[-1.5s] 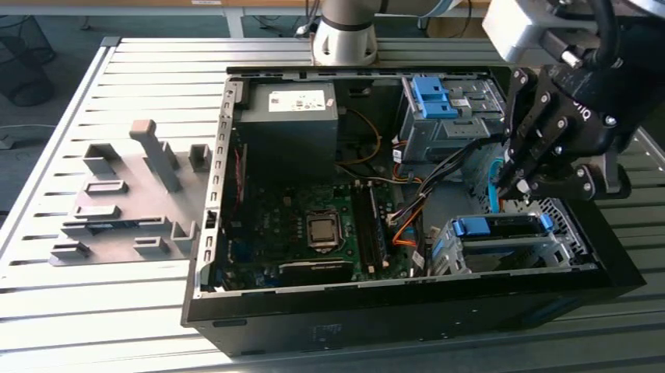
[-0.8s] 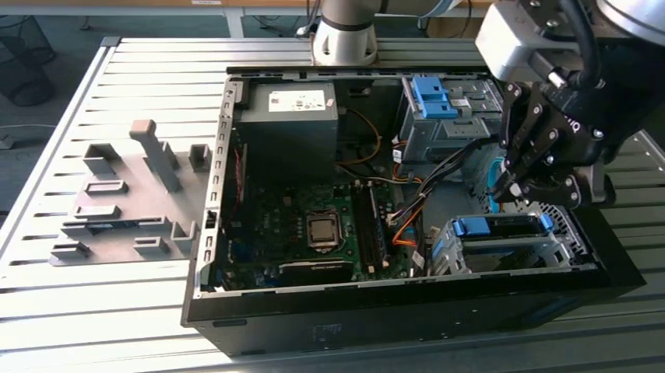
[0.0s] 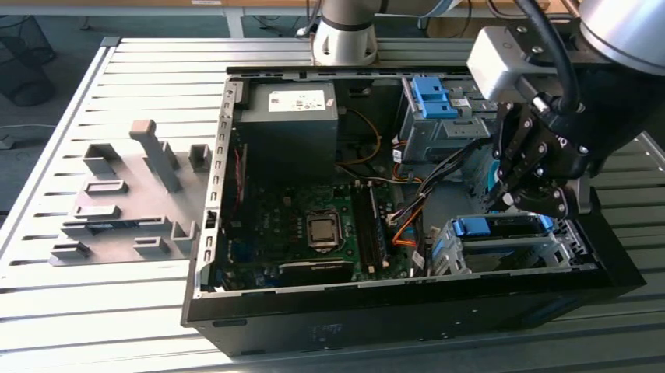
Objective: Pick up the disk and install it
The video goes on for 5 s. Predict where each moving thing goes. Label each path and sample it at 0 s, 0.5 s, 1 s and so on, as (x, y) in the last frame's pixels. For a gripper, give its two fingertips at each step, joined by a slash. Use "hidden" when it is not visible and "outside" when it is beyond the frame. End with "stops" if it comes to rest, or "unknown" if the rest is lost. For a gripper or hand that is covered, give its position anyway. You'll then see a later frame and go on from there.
red and orange power cable with black plug: (497, 204) (496, 204) (496, 204) (499, 202) (504, 200) (510, 197) (515, 194) stops
gripper: (499, 203)/(499, 203) (498, 204)/(499, 204) (498, 204)/(499, 204) (498, 204)/(498, 204) (506, 204)/(506, 204) (526, 203)/(526, 203) (543, 201)/(544, 202) (546, 200)/(546, 200) (542, 193)/(542, 193) stops

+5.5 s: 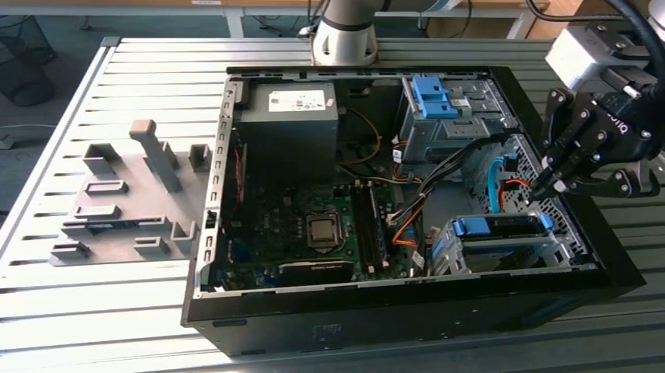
gripper: (546, 188)/(546, 189) (543, 186)/(547, 192) (540, 184)/(547, 195) (539, 183)/(546, 194) (537, 183)/(543, 194) (536, 185)/(542, 196) (537, 188)/(540, 193) (532, 189)/(535, 194) (525, 190)/(528, 195) stops

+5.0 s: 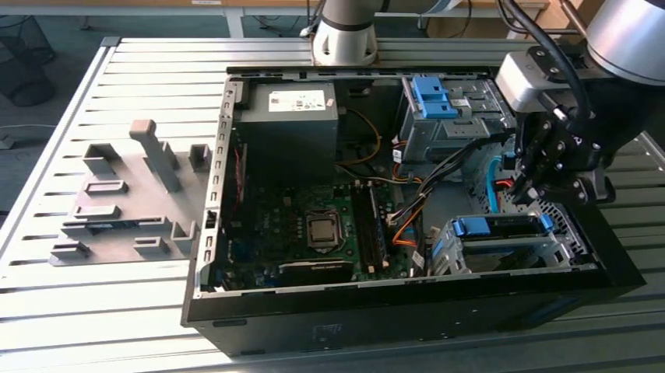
gripper: (523, 193)/(525, 197) (523, 196)/(526, 201) (523, 202)/(525, 207) (522, 203)/(525, 208) stops

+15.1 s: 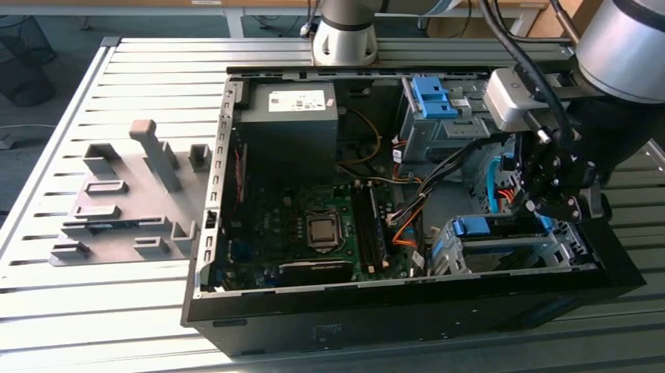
gripper: (525, 207)/(526, 207) (527, 205)/(527, 205) (527, 205)/(527, 205) (527, 205)/(527, 205) (523, 205)/(523, 205) (524, 203)/(524, 203) (532, 193)/(532, 194) stops

